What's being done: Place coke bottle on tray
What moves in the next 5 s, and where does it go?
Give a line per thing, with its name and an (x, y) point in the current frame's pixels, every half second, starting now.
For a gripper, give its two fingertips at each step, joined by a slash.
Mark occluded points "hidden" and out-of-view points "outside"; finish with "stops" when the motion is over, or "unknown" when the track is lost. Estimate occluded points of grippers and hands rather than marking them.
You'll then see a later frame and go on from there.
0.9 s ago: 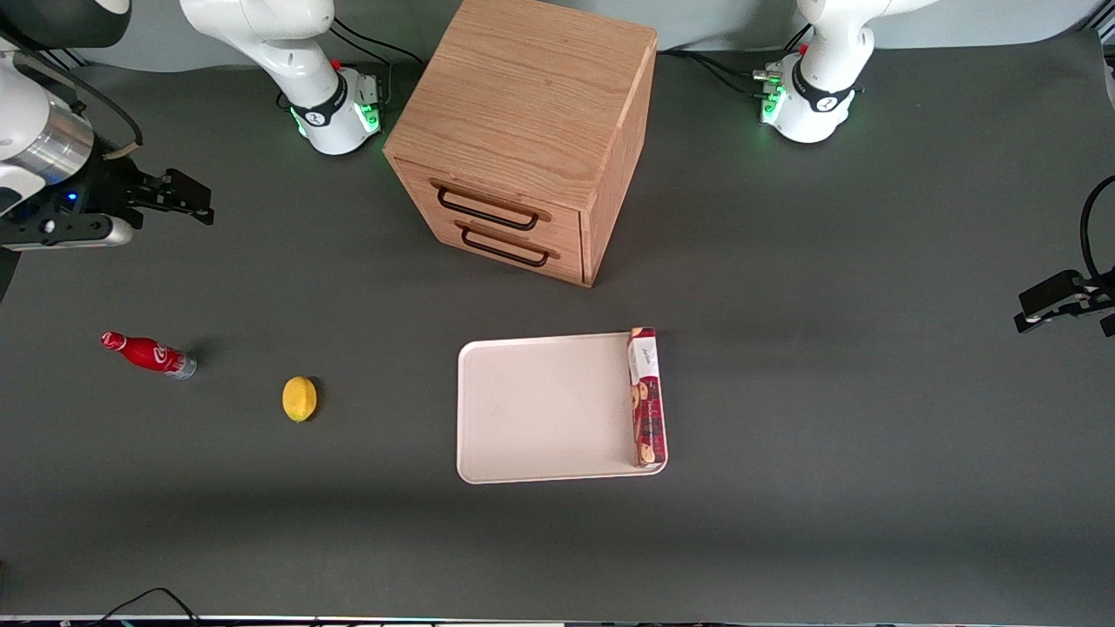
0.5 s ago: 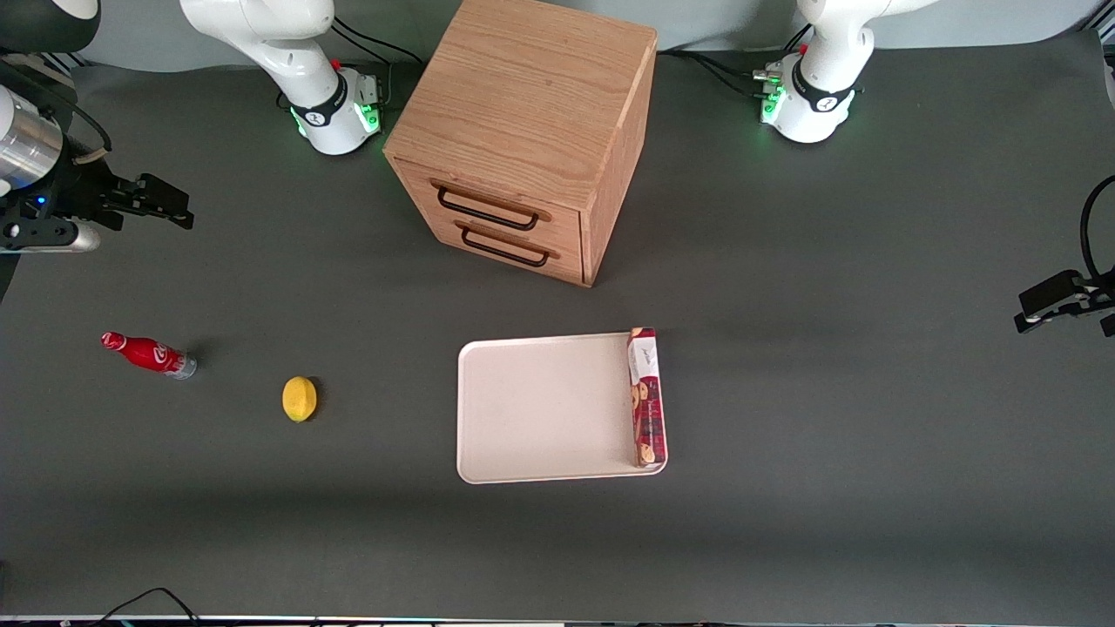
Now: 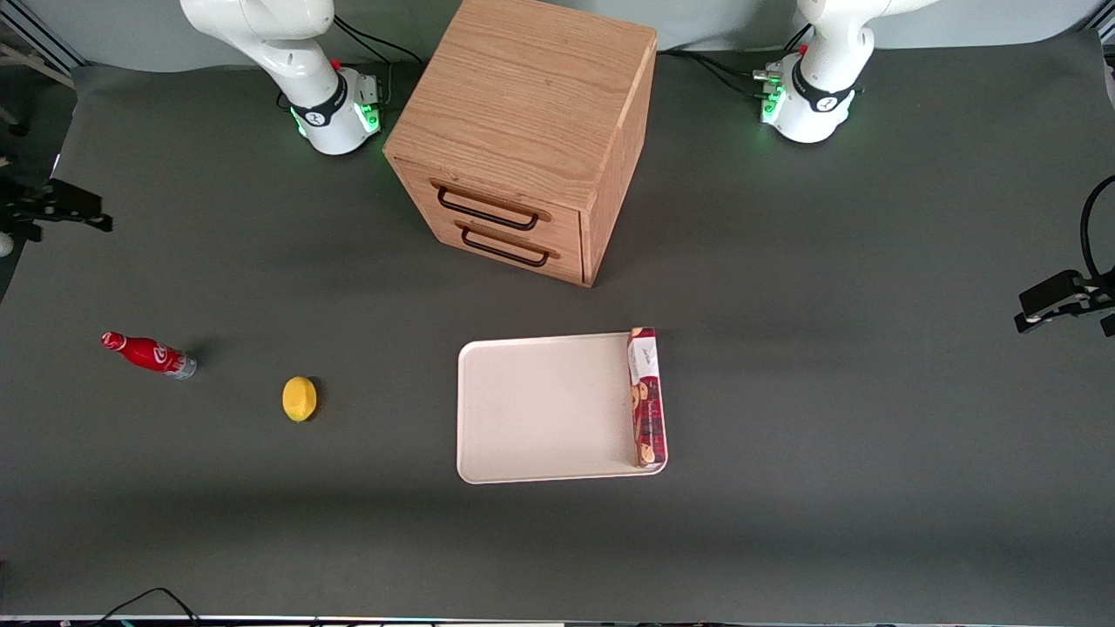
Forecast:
red coke bottle: (153, 355) (153, 355) (153, 355) (153, 355) (143, 340) (197, 335) (322, 347) (435, 358) (448, 366) (461, 374) (470, 380)
gripper: (39, 237)/(103, 227) (51, 316)/(109, 297) (85, 351)/(137, 331) (108, 351)/(133, 341) (112, 344)/(130, 336) (81, 310)/(101, 300) (265, 281)/(287, 277) (406, 348)/(425, 352) (441, 363)/(457, 369) (394, 351)/(442, 368) (186, 232)/(258, 240)

